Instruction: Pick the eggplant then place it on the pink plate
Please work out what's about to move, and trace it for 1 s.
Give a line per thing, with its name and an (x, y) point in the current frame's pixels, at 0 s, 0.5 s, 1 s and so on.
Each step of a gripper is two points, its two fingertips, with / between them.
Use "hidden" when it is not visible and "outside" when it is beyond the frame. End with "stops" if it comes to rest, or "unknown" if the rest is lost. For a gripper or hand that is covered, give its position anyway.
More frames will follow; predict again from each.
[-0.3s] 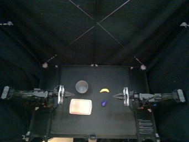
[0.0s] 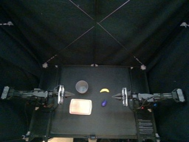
right gripper: (112, 97)/(112, 96) (109, 103)/(109, 101) (107, 109)/(106, 99)

